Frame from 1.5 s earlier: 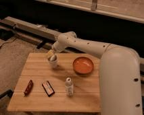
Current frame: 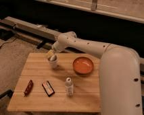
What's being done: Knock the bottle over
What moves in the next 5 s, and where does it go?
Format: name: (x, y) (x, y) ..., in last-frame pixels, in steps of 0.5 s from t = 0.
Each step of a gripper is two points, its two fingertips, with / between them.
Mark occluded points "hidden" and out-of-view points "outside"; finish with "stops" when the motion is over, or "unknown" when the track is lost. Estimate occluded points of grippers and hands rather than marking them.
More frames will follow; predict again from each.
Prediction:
robot's right gripper: (47, 58)/(57, 51) (47, 58)/(57, 51) (48, 60)/(57, 51) (54, 63)/(63, 53) (59, 69)/(68, 57) (60, 77)/(70, 65) (63, 84)/(73, 72) (65, 86)/(76, 73) (66, 86)/(77, 73) stops

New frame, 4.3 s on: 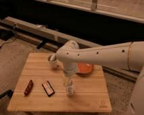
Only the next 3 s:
small white plastic bottle: (69, 87) (69, 87) (69, 87) (70, 87) (72, 87) (75, 86) (88, 86)
robot's right gripper: (66, 87)/(76, 74) (66, 86)/(77, 74) (66, 84)/(76, 72) (66, 83)/(76, 72) (70, 85)/(81, 74) (74, 84)/(84, 74) (74, 84)/(85, 74)

